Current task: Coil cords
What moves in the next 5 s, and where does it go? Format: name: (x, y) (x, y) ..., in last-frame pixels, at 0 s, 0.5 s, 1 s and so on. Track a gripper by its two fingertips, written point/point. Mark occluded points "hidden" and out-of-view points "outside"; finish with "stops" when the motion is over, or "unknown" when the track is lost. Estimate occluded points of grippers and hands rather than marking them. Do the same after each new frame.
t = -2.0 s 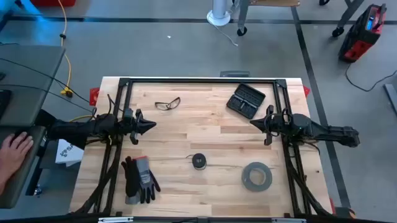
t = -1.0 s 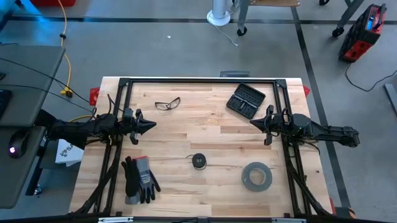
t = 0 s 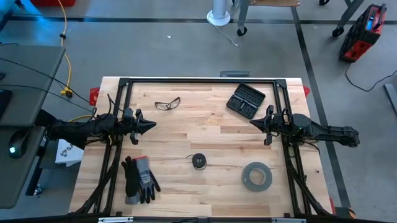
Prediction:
robot's left gripper: (156, 124)/(156, 125) (156, 124)/(156, 125) (156, 124)/(156, 125) (156, 124)/(156, 125) (151, 112)/(151, 112) (162, 126)/(162, 126) (171, 144)/(174, 143) (180, 153)/(184, 151) (189, 161)/(193, 159) stops
robot's right gripper: (249, 122)/(249, 122) (249, 122)/(249, 122) (293, 93)/(293, 93) (226, 126)/(226, 126) (213, 118)/(213, 118) (214, 137)/(216, 135) (210, 157)/(213, 155) (203, 157)/(207, 156) (203, 160)/(207, 159) (202, 159)/(206, 158) (201, 163)/(201, 163)

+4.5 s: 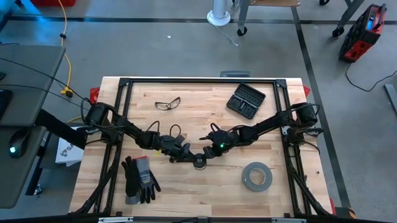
black spool of thin cord: (200, 161) (203, 156) (206, 152) (207, 143) (202, 130) (196, 110) (192, 100) (184, 92) stops
robot's left gripper: (189, 161)/(194, 159) (191, 158)/(195, 156) (198, 143)/(200, 139) (191, 114)/(190, 111) (175, 107)/(175, 107) (158, 84)/(159, 88) (140, 79)/(142, 86) (157, 82)/(160, 92) (163, 85)/(165, 95) (169, 95)/(166, 104) (172, 99)/(169, 106)
robot's right gripper: (202, 159)/(206, 158) (201, 163)/(201, 163) (206, 159)/(206, 159) (211, 146)/(211, 146) (205, 134)/(205, 134) (199, 115)/(199, 115) (196, 106)/(196, 106) (187, 98)/(187, 98) (185, 93)/(185, 93) (185, 97)/(185, 97) (186, 100)/(186, 100)

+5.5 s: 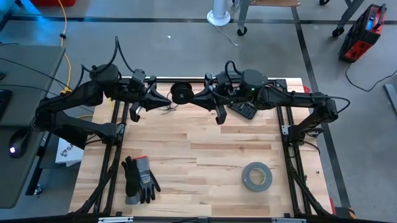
black spool of thin cord: (182, 93) (182, 107) (182, 120) (189, 105) (197, 95) (195, 118) (190, 121) (190, 105) (197, 93) (194, 92) (192, 94)
robot's left gripper: (170, 102)/(169, 102) (164, 90)/(164, 90) (182, 91)/(182, 91) (173, 115)/(173, 115) (148, 110)/(147, 112) (163, 72)/(159, 74) (195, 66)/(194, 68) (197, 96)/(197, 98) (170, 114)/(171, 115) (167, 93)/(167, 96) (177, 82)/(175, 82)
robot's right gripper: (187, 99)/(187, 99) (189, 113)/(189, 113) (191, 126)/(191, 126) (195, 109)/(195, 109) (203, 103)/(203, 103) (202, 123)/(202, 123) (194, 128)/(194, 128) (196, 110)/(196, 110) (204, 97)/(204, 97) (197, 93)/(197, 93) (198, 100)/(198, 100)

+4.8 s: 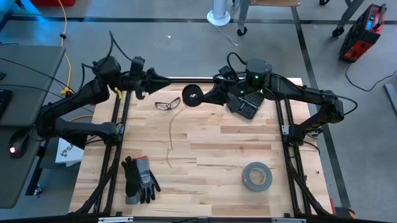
black spool of thin cord: (192, 95) (192, 93) (192, 94) (192, 94) (190, 92) (188, 90) (181, 75) (174, 57) (175, 62) (183, 79) (187, 83)
robot's left gripper: (171, 81)/(170, 83) (180, 82)/(178, 81) (182, 90)/(181, 89) (183, 91)/(182, 90) (185, 91)/(184, 90) (181, 90)/(181, 90) (169, 69)/(169, 69) (162, 50)/(162, 50) (172, 73)/(172, 73) (173, 77)/(173, 77) (178, 81)/(178, 81)
robot's right gripper: (199, 101)/(199, 101) (198, 98)/(198, 98) (198, 98)/(198, 98) (198, 99)/(198, 99) (198, 99)/(198, 99) (200, 96)/(199, 96) (198, 98)/(197, 94) (189, 95)/(189, 90) (194, 78)/(193, 75) (197, 82)/(198, 77) (195, 89)/(196, 84)

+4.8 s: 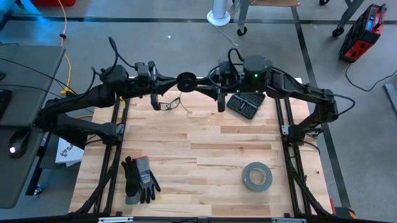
black spool of thin cord: (187, 82) (187, 83) (187, 84) (188, 83) (193, 81) (192, 83) (192, 84) (192, 85) (172, 107) (153, 128) (138, 145)
robot's left gripper: (178, 80)/(178, 80) (178, 79)/(178, 79) (180, 79)/(180, 79) (173, 80)/(173, 81) (177, 90)/(178, 94) (188, 90)/(189, 98) (188, 93)/(188, 99) (189, 97)/(189, 97) (174, 100)/(174, 100) (173, 93)/(173, 93) (165, 68)/(165, 68)
robot's right gripper: (194, 89)/(195, 83) (195, 88)/(195, 87) (193, 91)/(193, 90) (196, 88)/(196, 88) (199, 85)/(199, 85) (199, 88)/(199, 88) (199, 89)/(199, 89) (199, 90)/(199, 90) (201, 97)/(200, 92) (201, 99)/(201, 92) (206, 125)/(207, 120)

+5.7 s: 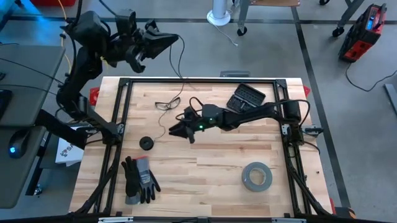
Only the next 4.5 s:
black spool of thin cord: (146, 143) (148, 143) (150, 143) (151, 142) (151, 142) (151, 142) (151, 142) (151, 142) (162, 142) (177, 141)
robot's left gripper: (176, 37)/(176, 37) (173, 31)/(173, 31) (172, 31)/(172, 31) (153, 21)/(152, 24) (159, 32)/(158, 38) (168, 69)/(170, 74) (163, 69)/(166, 74) (163, 69)/(166, 74) (163, 67)/(166, 72) (158, 53)/(160, 57)
robot's right gripper: (168, 132)/(168, 129) (162, 127)/(163, 122) (164, 119)/(164, 119) (170, 117)/(170, 117) (186, 116)/(186, 114) (178, 146)/(178, 140) (173, 155)/(174, 150) (176, 157)/(177, 153) (181, 155)/(181, 155) (182, 127)/(182, 127)

